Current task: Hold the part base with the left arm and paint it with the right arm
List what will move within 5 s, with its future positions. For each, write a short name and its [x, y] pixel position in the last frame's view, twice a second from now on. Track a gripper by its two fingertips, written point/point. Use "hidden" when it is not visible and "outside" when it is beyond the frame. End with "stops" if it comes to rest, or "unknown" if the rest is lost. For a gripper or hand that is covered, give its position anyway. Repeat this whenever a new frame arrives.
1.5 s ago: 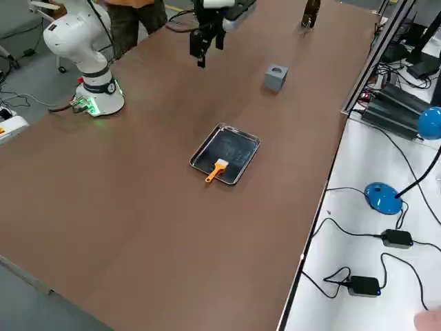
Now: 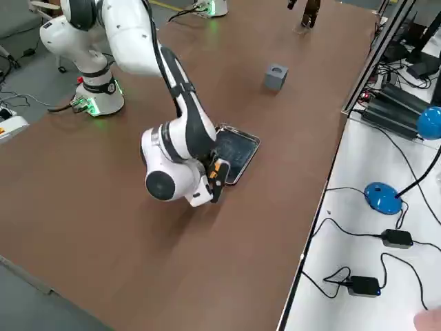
orange paintbrush: [217, 170] [217, 170] [217, 170] [217, 170] [217, 170] [217, 170] [217, 170] [218, 169] [218, 167] [221, 163] [227, 157]
robot's left gripper: [289, 7]/[290, 7] [285, 20]/[285, 20] [285, 30]/[286, 30] [284, 45]/[284, 45] [282, 58]/[282, 58] [280, 62]/[281, 62] stops
robot's right gripper: [208, 177]/[216, 154] [210, 192]/[218, 169] [208, 187]/[216, 166] [208, 182]/[215, 165] [208, 179]/[213, 168] [209, 176]/[211, 169] [209, 175]/[210, 172] [206, 173]/[206, 171] [208, 165]/[209, 163] [216, 165]/[217, 164] [235, 141]/[236, 140]

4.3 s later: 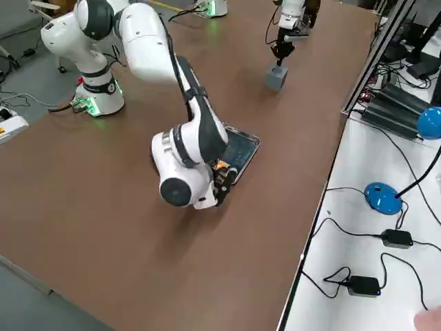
orange paintbrush: [218, 165] [224, 160] [230, 154] [232, 148] [233, 143] [232, 144] [229, 148] [228, 150] [230, 144] [232, 138] [251, 119]
robot's right gripper: [214, 166]/[214, 165] [231, 146]/[231, 145] [232, 144]/[232, 143] [223, 149]/[223, 149] [232, 134]/[233, 133] [237, 124]/[238, 123] [236, 122]/[236, 122] [225, 146]/[226, 145] [216, 159]/[217, 158] [224, 142]/[224, 141] [247, 110]/[248, 109]

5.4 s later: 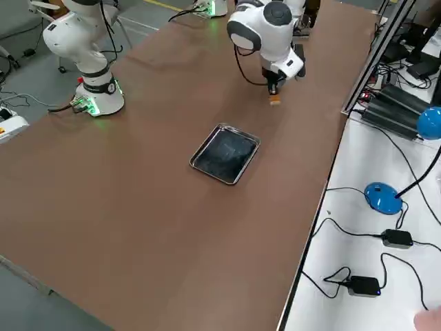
orange paintbrush: [274, 96] hidden hidden [288, 91] [284, 88] hidden hidden hidden hidden [262, 84] [260, 82]
robot's right gripper: [272, 92]/[271, 91] [281, 89]/[281, 88] [285, 94]/[284, 93] [285, 100]/[284, 100] [280, 98]/[279, 97] [276, 94]/[276, 93] [274, 94]/[273, 94] [270, 95]/[269, 95] [263, 93]/[262, 93] [258, 92]/[257, 92] [257, 92]/[256, 92]

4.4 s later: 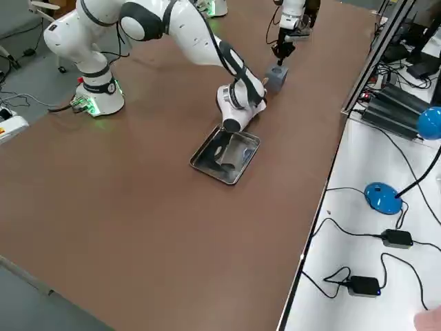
orange paintbrush: [263, 84] [260, 82] [264, 83] [269, 84] [275, 84] [279, 85] [264, 94] [250, 103] [235, 115] [222, 141] [214, 159]
robot's right gripper: [259, 92]/[258, 92] [257, 92]/[256, 91] [260, 94]/[259, 94] [267, 94]/[266, 93] [273, 93]/[272, 92] [280, 95]/[279, 94] [276, 109]/[276, 108] [262, 112]/[261, 110] [233, 123]/[233, 121] [218, 140]/[219, 139] [209, 157]/[210, 156]

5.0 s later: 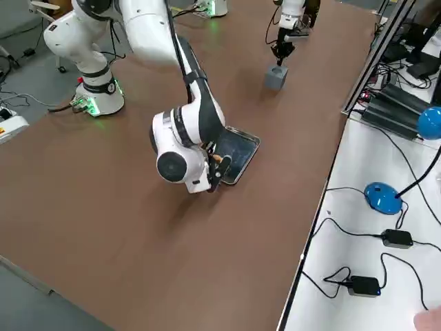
orange paintbrush: [214, 159] [215, 166] [217, 168] [218, 168] stops
robot's left gripper: [279, 63]/[279, 63] [279, 63]/[279, 63] [279, 63]/[279, 63] [279, 63]/[279, 63] [278, 63]/[279, 63] [278, 63]/[279, 63] [278, 63]/[279, 63] [278, 63]/[279, 63] [278, 63]/[279, 63] [281, 60]/[282, 60] [290, 32]/[300, 30]
robot's right gripper: [209, 157]/[210, 156] [209, 165]/[209, 164] [209, 170]/[210, 169] [208, 172]/[209, 169] [208, 174]/[209, 169] [207, 176]/[210, 169] [207, 177]/[210, 170] [205, 183]/[210, 172] [199, 184]/[208, 161] [201, 154]/[214, 131] [210, 97]/[224, 79]

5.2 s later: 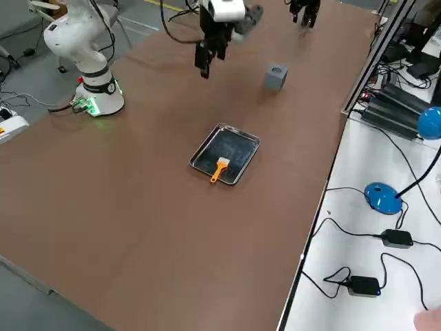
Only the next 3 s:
robot's left gripper: [296, 20]/[309, 17] outside outside outside outside outside outside
robot's right gripper: [205, 76]/[220, 59] [193, 39]/[209, 24] [187, 31]/[204, 16] stops

